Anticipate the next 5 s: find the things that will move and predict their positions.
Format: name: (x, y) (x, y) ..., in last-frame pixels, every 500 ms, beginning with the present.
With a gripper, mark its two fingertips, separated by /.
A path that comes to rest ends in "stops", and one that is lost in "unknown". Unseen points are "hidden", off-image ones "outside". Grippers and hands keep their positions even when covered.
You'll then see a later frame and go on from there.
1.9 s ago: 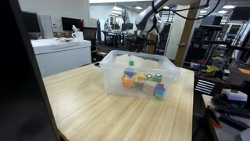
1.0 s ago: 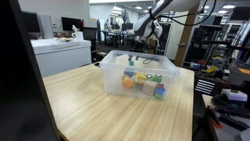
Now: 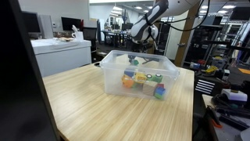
green and grey toy: (135, 62) (135, 55) (135, 48) (141, 50) (149, 65) (154, 73) (154, 74) (155, 75) (158, 77) (159, 78) (159, 78)
clear plastic bin: (139, 74) (139, 74) (139, 74) (139, 74) (139, 74) (139, 74) (138, 75) (138, 77) (138, 79) stops
gripper: (132, 61)/(130, 62) (128, 47)/(126, 48) (126, 41)/(125, 42) (135, 46)/(137, 47) (138, 45)/(143, 45) (137, 38)/(137, 40) (142, 53)/(141, 55) (141, 62)/(142, 62) (140, 61)/(140, 61) (139, 62)/(139, 65) (138, 63)/(137, 68)

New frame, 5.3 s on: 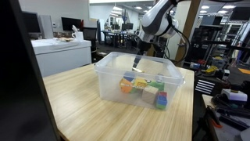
yellow and green toy truck: (138, 71) (138, 71) (138, 71) (139, 71) (140, 70) (132, 51) (128, 40) (135, 44) (144, 50) (146, 63) (145, 78)
gripper: (137, 63)/(134, 67) (135, 63)/(130, 66) (135, 65)/(131, 69) (137, 69)/(134, 72) (138, 71)/(136, 73) (131, 51)/(130, 53) (120, 33)/(120, 34) (131, 46)/(133, 47) (138, 52)/(142, 52) (139, 50)/(149, 51) (133, 42)/(142, 46)

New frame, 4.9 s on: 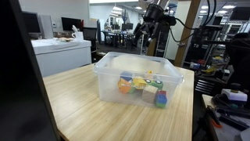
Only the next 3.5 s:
gripper: (135, 44)/(146, 47) (133, 37)/(138, 45) (143, 35)/(144, 44) (150, 29)/(148, 37) (149, 35)/(143, 39) (138, 31)/(129, 29) (136, 31)/(126, 27) (136, 31)/(126, 27)

